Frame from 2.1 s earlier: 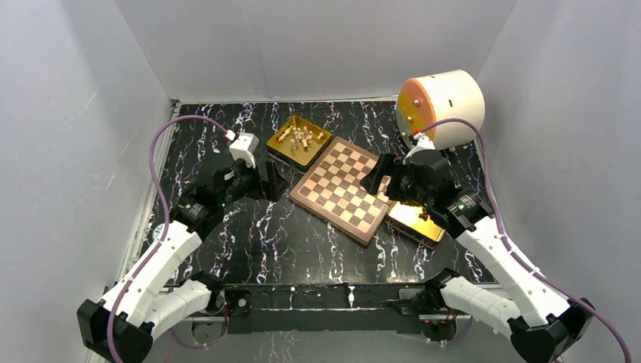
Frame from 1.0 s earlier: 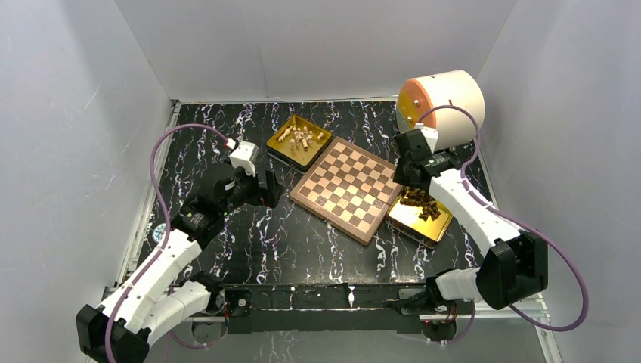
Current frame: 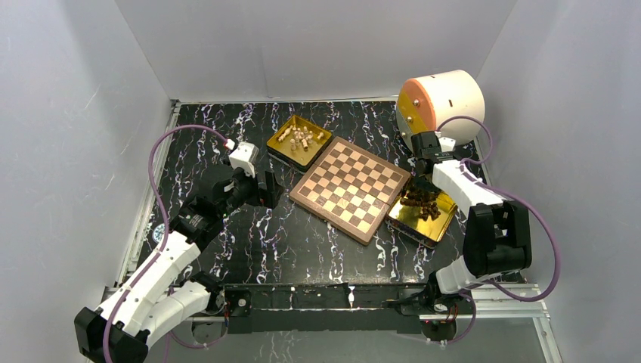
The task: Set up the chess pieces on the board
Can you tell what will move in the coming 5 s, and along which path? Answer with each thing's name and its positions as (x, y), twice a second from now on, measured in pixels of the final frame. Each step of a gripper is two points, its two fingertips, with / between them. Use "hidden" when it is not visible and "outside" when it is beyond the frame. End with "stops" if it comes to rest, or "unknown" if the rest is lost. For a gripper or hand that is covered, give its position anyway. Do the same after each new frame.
dark chess piece: (417, 188) (417, 188) (417, 188) (417, 188) (419, 183) (402, 180) (356, 182) (341, 185) stops
dark chess piece: hidden hidden hidden hidden hidden hidden (359, 183) (344, 189) stops
robot's left gripper: (257, 178)/(285, 187) (257, 178)/(284, 187) (257, 178)/(284, 187) (257, 178)/(284, 186) (257, 178)/(284, 187) (263, 183)/(287, 189) (293, 189)/(308, 186) (302, 175)/(315, 174) (312, 166)/(323, 166) (325, 174)/(334, 175) (328, 177)/(338, 178)
robot's right gripper: (426, 188)/(431, 190) (427, 190)/(433, 191) (427, 190)/(433, 192) (429, 192)/(431, 193) (431, 183)/(434, 184) (415, 171)/(417, 172) (364, 177)/(366, 177) (349, 178)/(351, 178) stops

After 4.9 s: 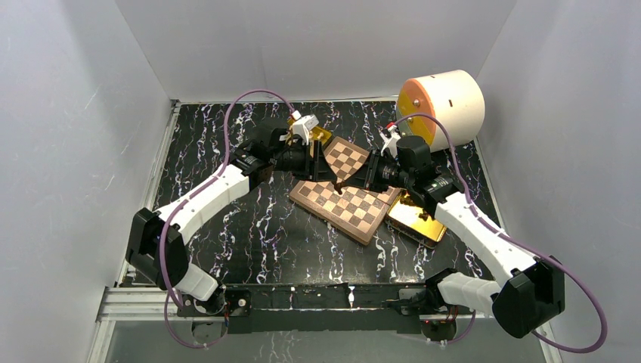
dark chess piece: (337, 187) (337, 188) (337, 189) (331, 190) (309, 186) (291, 183) (284, 183) stops
dark chess piece: (340, 191) (340, 191) (342, 192) (347, 194) (368, 199) (381, 199) (382, 197) (376, 202) (365, 210) (355, 218) (353, 219)
robot's left gripper: (328, 177)/(337, 178) (332, 180)/(339, 181) (333, 182)/(335, 182) (328, 183)/(330, 183) (307, 179)/(310, 179) (287, 176)/(290, 177) stops
robot's right gripper: (346, 181)/(347, 182) (345, 181)/(347, 182) (345, 182)/(347, 183) (351, 190)/(353, 190) (374, 194)/(377, 194) (384, 193)/(386, 193) (384, 191)/(387, 192) (376, 197)/(379, 197) (360, 209)/(362, 209) (353, 215)/(355, 215) (353, 215)/(356, 215)

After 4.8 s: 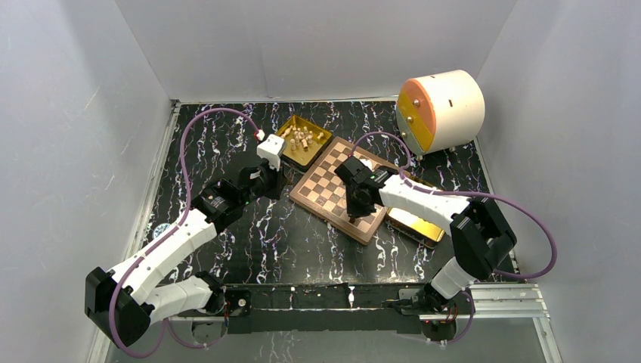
dark chess piece: (284, 183) (284, 183) (284, 183) (285, 183) (298, 185) (317, 178) (330, 170) (333, 173) (334, 178) (321, 186) (298, 188)
dark chess piece: hidden hidden hidden hidden (309, 187) (321, 179) (335, 171) (338, 174) (338, 179) (344, 184) (355, 198)
robot's left gripper: (285, 177)/(288, 179) (285, 177)/(288, 179) (285, 177)/(288, 179) (285, 177)/(288, 179) (292, 181)/(295, 182) (316, 174)/(318, 174) (326, 166)/(327, 165) (327, 169)/(328, 168) (327, 175)/(328, 174) (320, 184)/(322, 184) (290, 179)/(293, 180)
robot's right gripper: (353, 216)/(355, 216) (354, 216)/(356, 216) (355, 216)/(358, 216) (352, 217)/(362, 217) (341, 203)/(356, 203) (328, 181)/(343, 185) (336, 172)/(347, 178) (340, 173)/(344, 176) (341, 172)/(342, 173) (347, 178)/(349, 179) (355, 191)/(358, 191)

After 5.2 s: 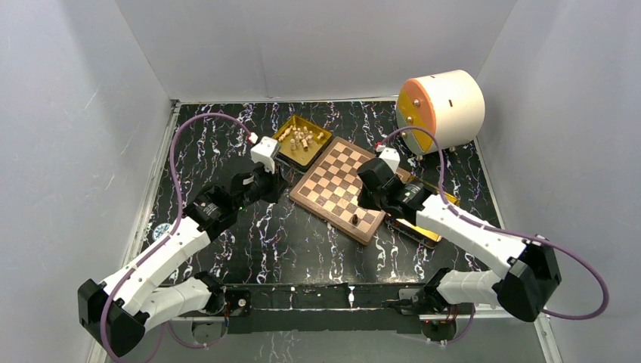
dark chess piece: (286, 187) (283, 188) (283, 188) (283, 188) (283, 188) (283, 188) (292, 192) (298, 192) (303, 191) stops
dark chess piece: (361, 206) (366, 212) (368, 217) stops
robot's left gripper: (286, 180)/(289, 182) (284, 183)/(287, 185) (284, 184)/(287, 185) (284, 184)/(287, 185) (284, 184)/(287, 185) (284, 184)/(287, 186) (289, 188)/(292, 189) (303, 189)/(306, 190) stops
robot's right gripper: (360, 198)/(363, 198) (368, 207)/(371, 207) (369, 211)/(372, 212) (369, 213)/(372, 214) (369, 213)/(373, 213) (367, 213)/(374, 214) (358, 202)/(381, 206) (357, 192)/(385, 197) (362, 194)/(389, 198) stops

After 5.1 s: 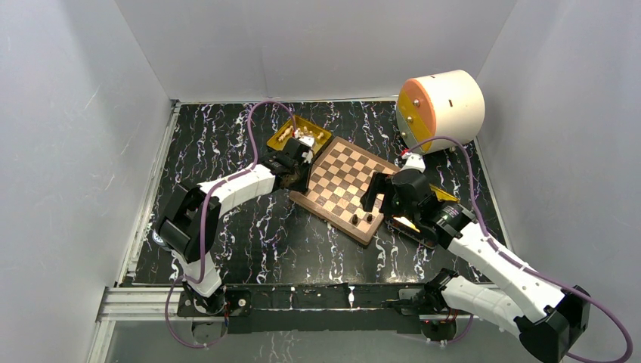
robot's left gripper: (300, 185)/(306, 187) (300, 186)/(307, 188) (301, 187)/(307, 188) (300, 187)/(309, 189) (283, 163)/(308, 170) (257, 175)/(287, 184) (250, 172)/(280, 180) stops
robot's right gripper: (362, 199)/(389, 202) (361, 199)/(388, 203) (361, 199)/(388, 203) (361, 199)/(388, 203) (367, 198)/(394, 203) (398, 186)/(424, 197) (416, 184)/(426, 189) (417, 190)/(425, 194) stops

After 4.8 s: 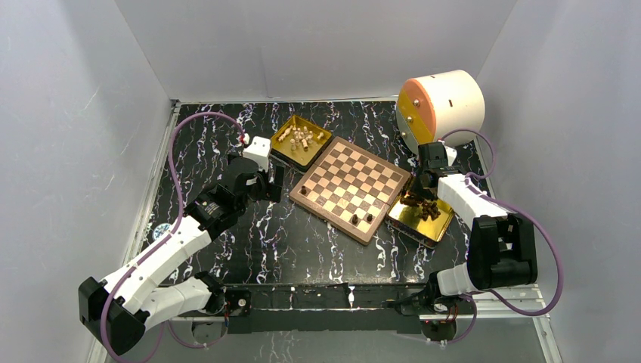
dark chess piece: (413, 195) (413, 194) (414, 191) (410, 184) (381, 184) (349, 197) (341, 205) (341, 210) (344, 215) stops
robot's left gripper: (250, 173)/(280, 181) (250, 174)/(280, 182) (250, 174)/(280, 182) (250, 174)/(280, 182) (247, 173)/(278, 181) (238, 170)/(270, 176) stops
robot's right gripper: (417, 192)/(423, 195) (420, 194)/(422, 195) (423, 189)/(425, 190) (417, 178)/(419, 179) (385, 179)/(387, 179) (349, 191)/(350, 191) (343, 201)/(345, 200) (343, 204)/(344, 204) (346, 210)/(347, 210) stops

